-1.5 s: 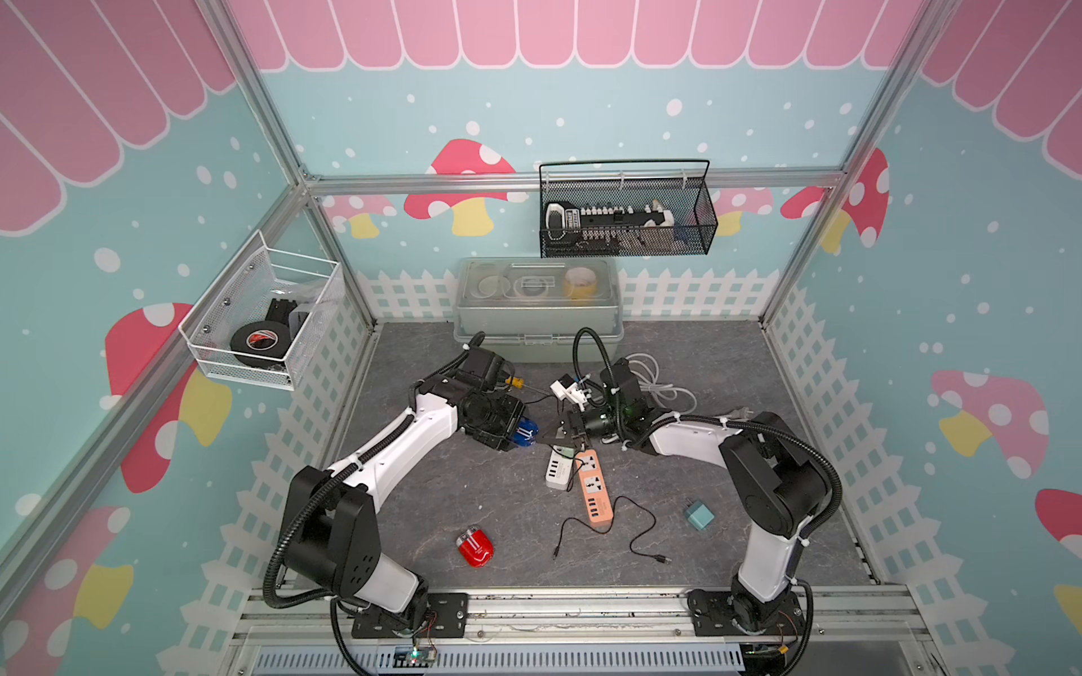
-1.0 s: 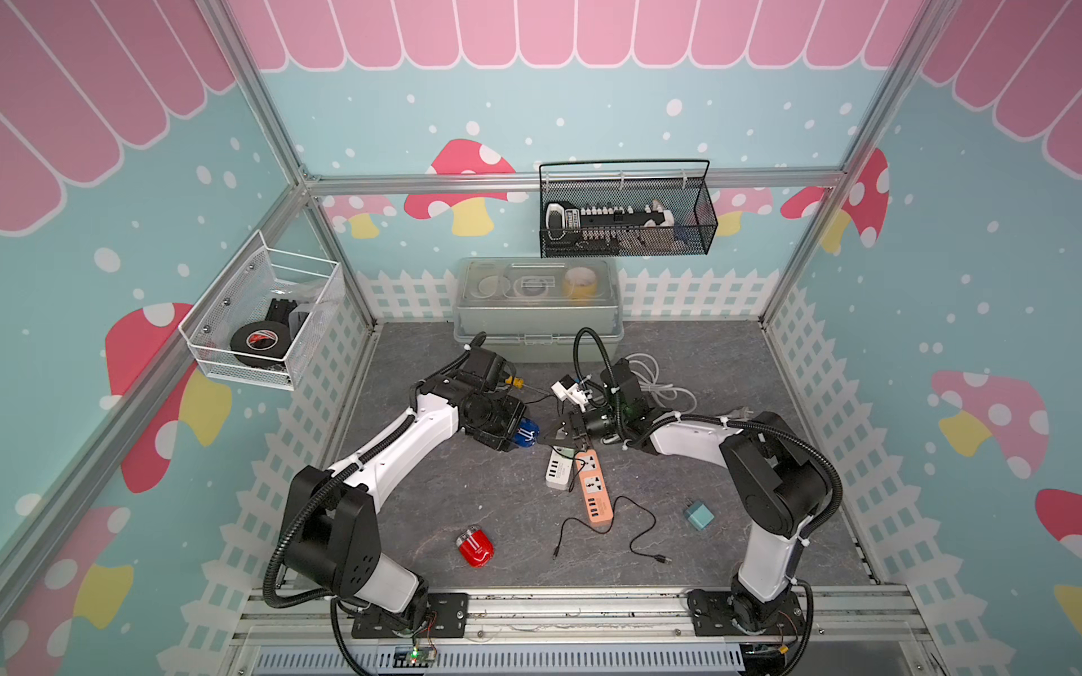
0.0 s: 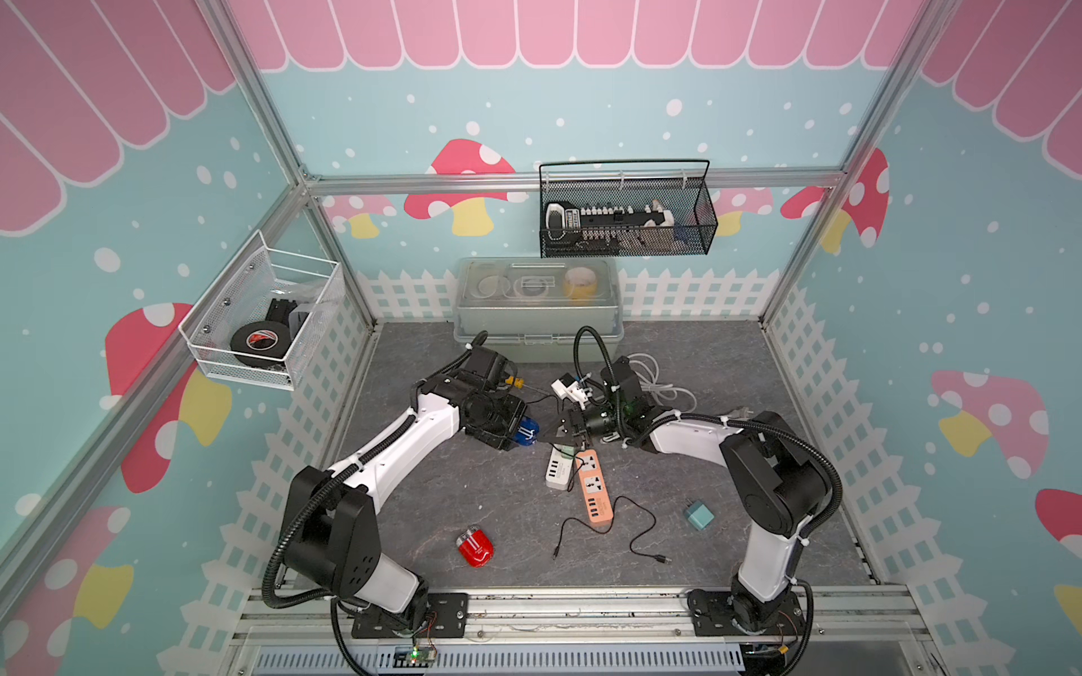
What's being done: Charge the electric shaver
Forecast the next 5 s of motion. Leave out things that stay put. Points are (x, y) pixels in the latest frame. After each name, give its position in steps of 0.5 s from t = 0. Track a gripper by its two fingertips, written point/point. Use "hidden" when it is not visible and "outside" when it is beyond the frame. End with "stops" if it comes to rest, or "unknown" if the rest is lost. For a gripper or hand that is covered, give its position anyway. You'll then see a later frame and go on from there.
blue electric shaver: (524, 433) (524, 432) (524, 431) (521, 429) (523, 426) (525, 421) (508, 443) (491, 464) (480, 478) stops
black cable with green adapter: (563, 451) (563, 451) (563, 451) (559, 452) (550, 460) (530, 478) (534, 478) (538, 477) (542, 474) (546, 466) (548, 463)
robot's left gripper: (521, 441)/(530, 419) (521, 440)/(531, 419) (522, 440)/(532, 419) (518, 439)/(528, 418) (520, 439)/(529, 418) (532, 425)/(541, 403) (504, 445)/(518, 426) (470, 495)/(486, 478) (475, 454)/(497, 435) (536, 432)/(543, 428) (528, 430)/(536, 426)
robot's right gripper: (537, 437)/(537, 438) (537, 437)/(537, 437) (536, 437)/(536, 438) (530, 436)/(530, 437) (530, 435)/(530, 436) (522, 441)/(523, 442) (545, 445)/(546, 445) (544, 461)/(545, 461) (548, 441)/(548, 441) (547, 427)/(547, 428) (550, 424)/(551, 424)

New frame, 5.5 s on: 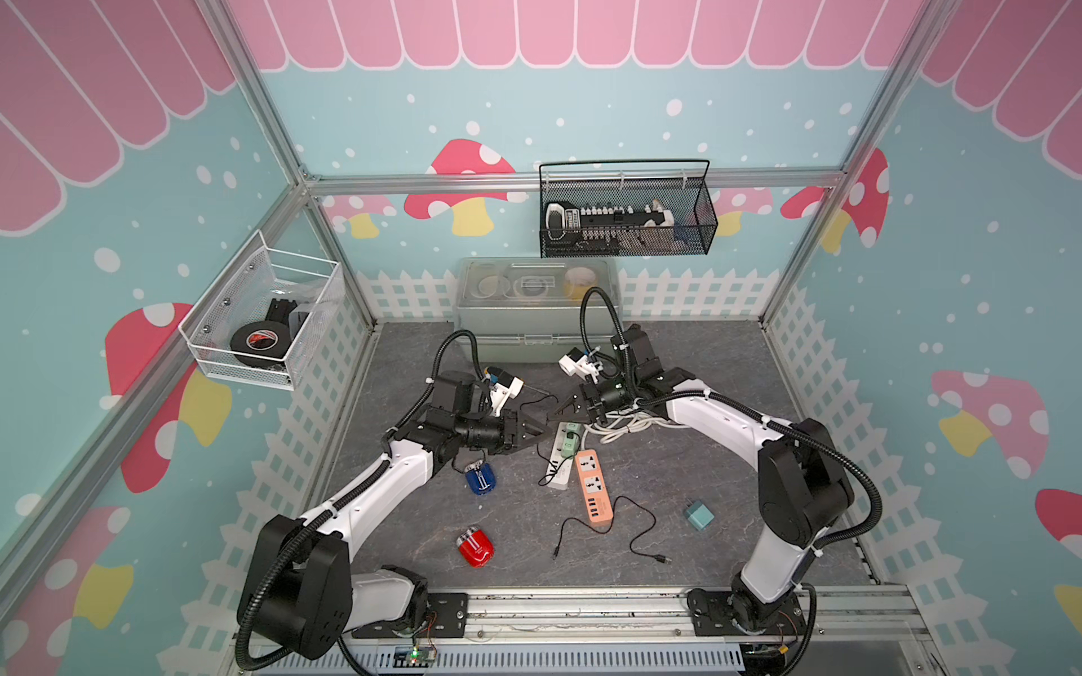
robot's left gripper: (544, 438)/(551, 434) (554, 422)/(555, 422) (544, 397)/(544, 397) (538, 395)/(538, 392) (532, 399)/(536, 383) (534, 395)/(535, 393) (535, 396)/(535, 393) (534, 395)/(534, 394) (529, 390)/(529, 390) (523, 385)/(523, 385) (521, 384)/(521, 384)
robot's right gripper: (548, 417)/(549, 418) (544, 406)/(548, 412) (533, 414)/(538, 421) (529, 413)/(529, 414) (532, 424)/(532, 424) (533, 424)/(533, 424) (536, 426)/(536, 426) (539, 427)/(539, 427) (545, 414)/(548, 422) (536, 386)/(537, 400) (528, 384)/(527, 395)

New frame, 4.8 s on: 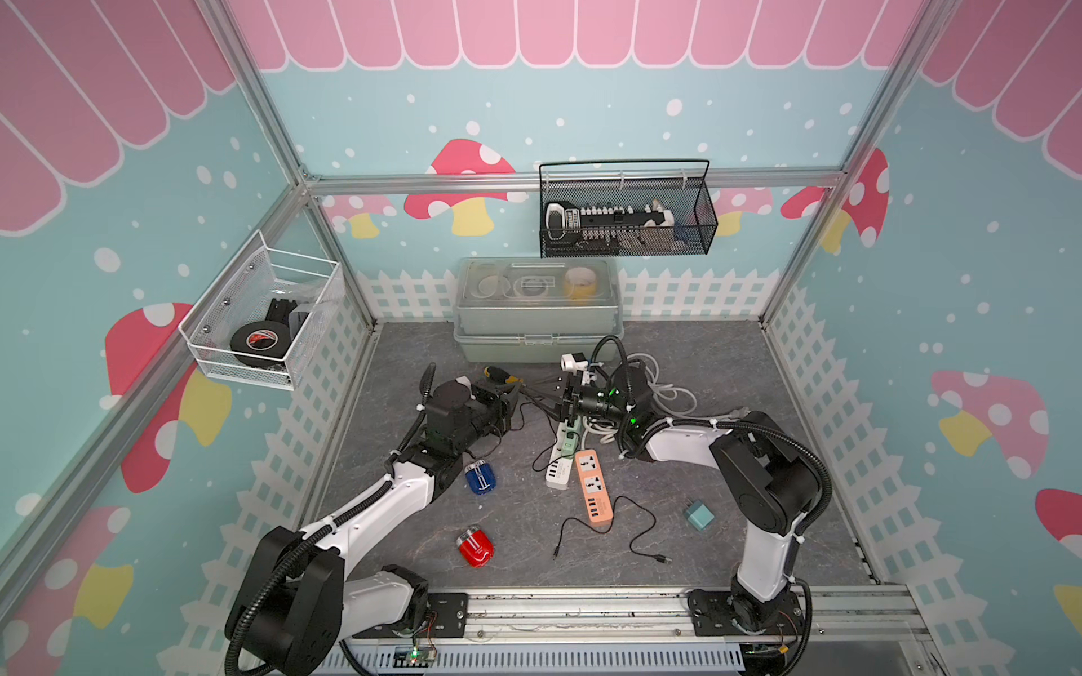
blue electric shaver: (480, 478) (480, 478) (480, 478) (480, 478) (480, 478) (480, 478) (481, 479) (491, 468) (506, 434) stops
black cable with green adapter: (548, 444) (548, 444) (548, 444) (554, 449) (567, 459) stops
robot's left gripper: (520, 385)/(520, 385) (521, 385)/(521, 384) (522, 385)/(522, 384) (505, 407)/(508, 383) (465, 483)/(493, 458) (462, 489)/(496, 472) (468, 481)/(488, 471) (481, 469)/(497, 453) (500, 442)/(511, 420) stops
robot's right gripper: (528, 383)/(527, 395) (527, 390)/(528, 397) (524, 391)/(524, 393) (530, 401)/(530, 402) (543, 442)/(543, 443) (544, 454)/(544, 455) (546, 457)/(547, 457) (543, 455)/(543, 456) (531, 445)/(532, 446) stops

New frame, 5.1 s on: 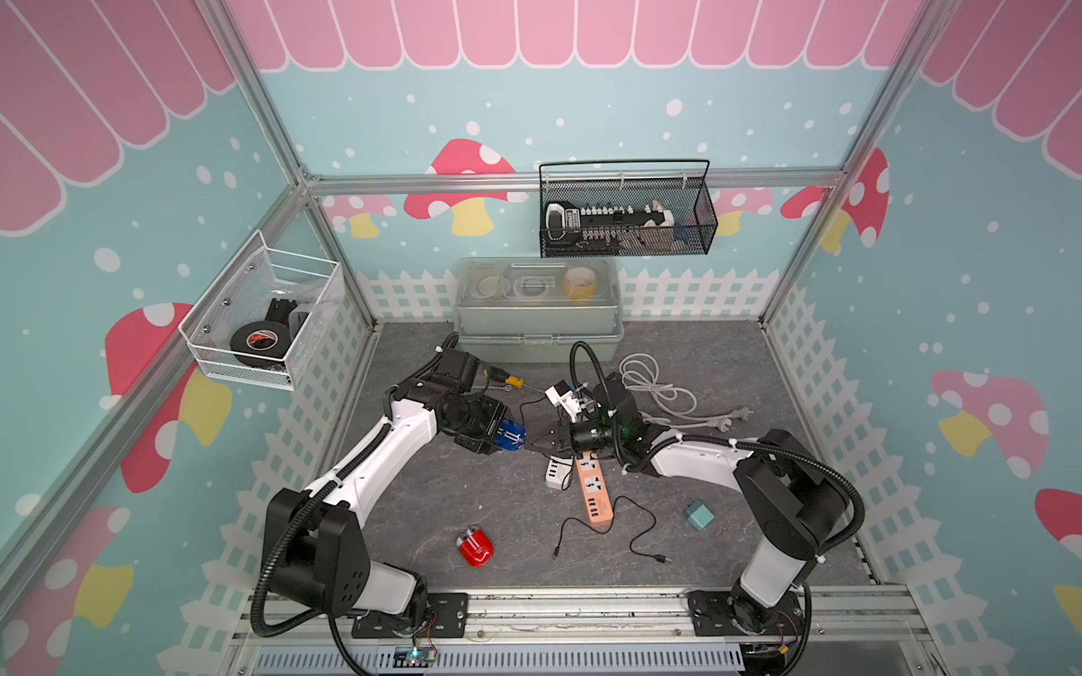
blue electric shaver: (509, 434) (509, 437) (509, 439) (509, 441) (472, 461) (457, 471) stops
black cable with green adapter: (566, 463) (562, 463) (557, 463) (552, 464) (540, 474) stops
black USB cable: (614, 526) (614, 526) (614, 526) (614, 526) (614, 526) (614, 526) (614, 526) (614, 526) (614, 526) (604, 514) (587, 494)
robot's left gripper: (503, 444)/(512, 422) (505, 445)/(515, 423) (504, 448)/(515, 426) (508, 446)/(518, 425) (463, 467)/(470, 445) (447, 487)/(456, 458) (456, 482)/(474, 448) (465, 475)/(487, 442) (475, 472)/(496, 440) (488, 467)/(507, 438) (551, 456)/(564, 425)
robot's right gripper: (525, 445)/(526, 445) (524, 446)/(525, 446) (522, 449)/(523, 450) (520, 447)/(528, 452) (568, 431)/(582, 432) (633, 491)/(646, 493) (652, 554)/(673, 550) (647, 562)/(667, 554) (656, 561)/(665, 558) (658, 553)/(660, 552) (614, 468)/(615, 468)

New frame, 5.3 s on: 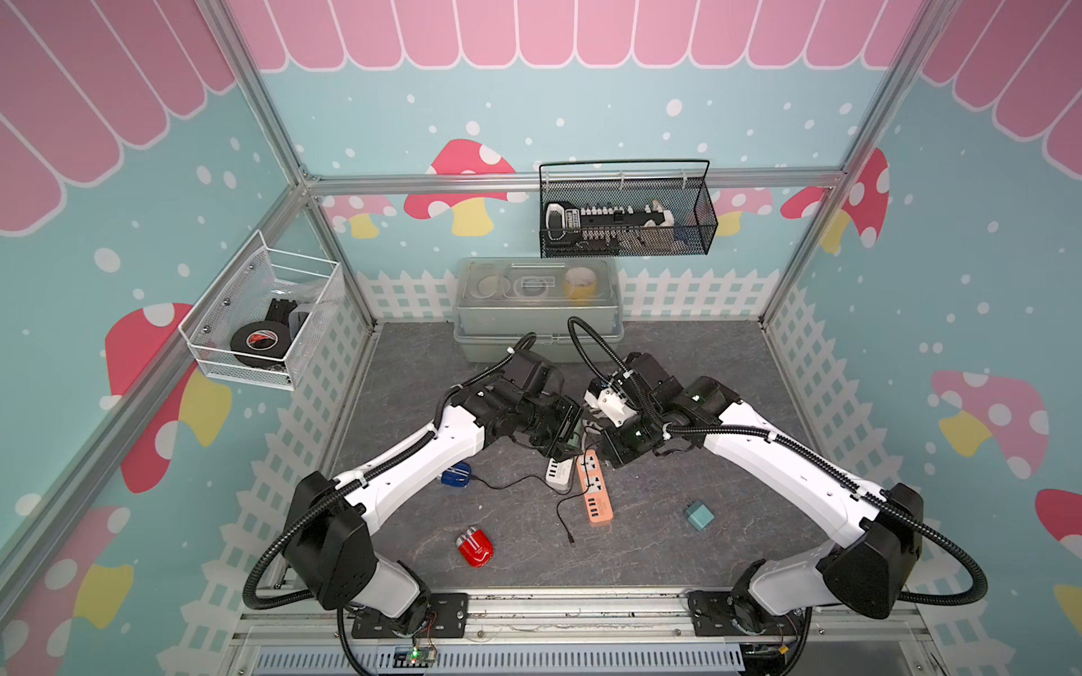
black USB cable: (578, 483) (578, 483) (578, 453) (581, 432) stops
robot's left gripper: (583, 450)/(597, 422) (593, 440)/(595, 435) (595, 413)/(596, 413) (579, 383)/(579, 382) (579, 378)/(579, 377) (580, 378)/(580, 377) (581, 381)/(580, 375) (581, 378)/(588, 365) (560, 385)/(584, 382) (572, 393)/(591, 392) (584, 386)/(592, 385)
robot's right gripper: (599, 454)/(600, 453) (601, 453)/(602, 452) (599, 425)/(613, 426) (616, 395)/(615, 419) (613, 375)/(608, 400) (602, 375)/(600, 386) (601, 376)/(600, 380) (597, 374)/(597, 378) stops

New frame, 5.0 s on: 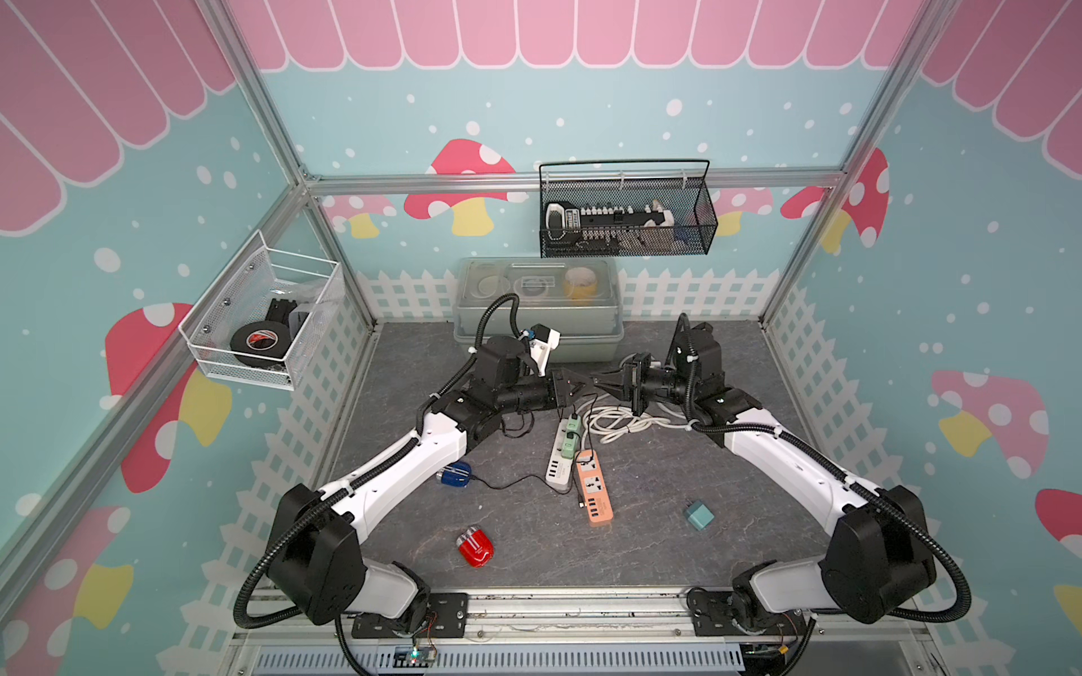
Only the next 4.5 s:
robot's right gripper: (592, 376)/(592, 380) (592, 379)/(592, 383) (592, 378)/(592, 382) (597, 374)/(597, 392) (687, 458)/(705, 486) (693, 490)/(725, 513) (672, 487)/(711, 508) (665, 499)/(696, 521) (678, 513)/(701, 528) (677, 506)/(692, 518)

